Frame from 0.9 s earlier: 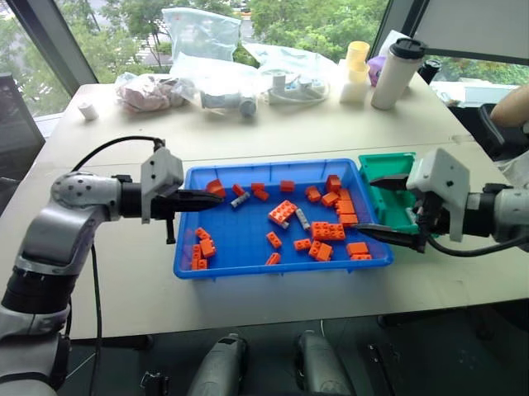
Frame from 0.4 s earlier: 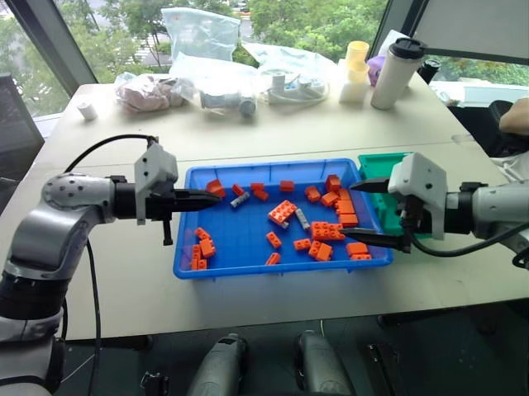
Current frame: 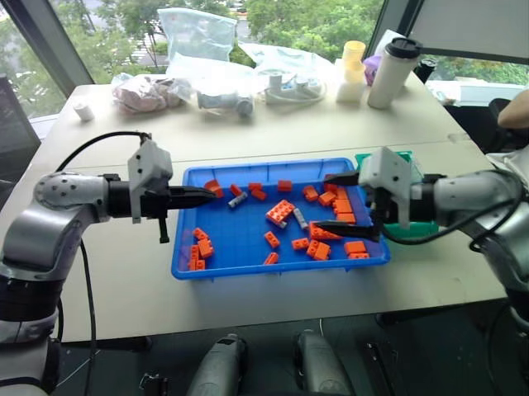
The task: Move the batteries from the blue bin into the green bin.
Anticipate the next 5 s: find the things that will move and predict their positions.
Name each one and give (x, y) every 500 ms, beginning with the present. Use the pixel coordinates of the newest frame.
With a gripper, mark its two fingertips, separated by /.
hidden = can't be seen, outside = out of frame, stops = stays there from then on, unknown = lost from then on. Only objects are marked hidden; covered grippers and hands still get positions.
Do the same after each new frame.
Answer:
grey battery: (238, 200) (238, 200) (231, 200) (250, 179) (269, 158) hidden hidden hidden hidden hidden hidden
large orange brick: (280, 212) (280, 212) (276, 210) (278, 211) (279, 211) (285, 211) (285, 211) (282, 211) (281, 211) (259, 204) (228, 225)
left gripper: (217, 194)/(215, 197) (199, 181)/(198, 186) (198, 188)/(196, 191) (203, 189)/(201, 192) (208, 190)/(207, 193) (223, 191)/(222, 194) (231, 191)/(229, 195) (230, 192)/(228, 195) (228, 192)/(226, 195) (227, 188)/(226, 191) (228, 185)/(226, 189)
right gripper: (314, 224)/(323, 181) (235, 215)/(241, 181) (231, 219)/(243, 191) (248, 191)/(256, 173) (265, 163)/(269, 156) (310, 170)/(320, 154) (295, 196)/(312, 169) (273, 218)/(296, 194) (268, 222)/(290, 199) (249, 216)/(267, 190) (227, 230)/(239, 201)

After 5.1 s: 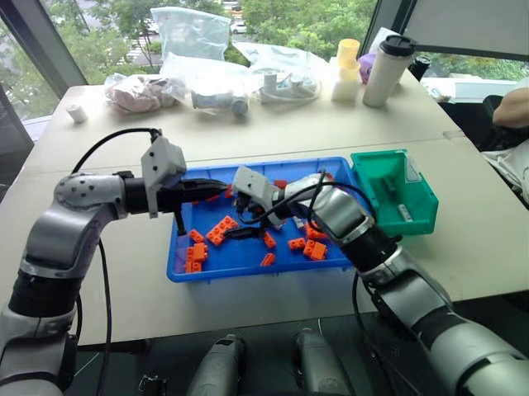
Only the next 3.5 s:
grey battery: (272, 223) (270, 221) (301, 203) (395, 168) (388, 211) hidden hidden (386, 219)
grey battery: (297, 219) hidden hidden (301, 219) (302, 219) (301, 219) (300, 219) (393, 153)
small orange brick: (269, 239) (271, 248) (280, 255) stops
left gripper: (228, 185)/(226, 189) (232, 183)/(231, 187) (235, 185)/(234, 188) (242, 189)/(240, 193) (248, 192)/(247, 195) (250, 193)/(248, 196) stops
right gripper: (222, 234)/(233, 204) (263, 233)/(273, 210) (299, 207)/(303, 200) (381, 166)/(388, 157) (318, 185)/(343, 164) (287, 227)/(303, 200) (298, 222)/(303, 215) (392, 158)/(397, 151)

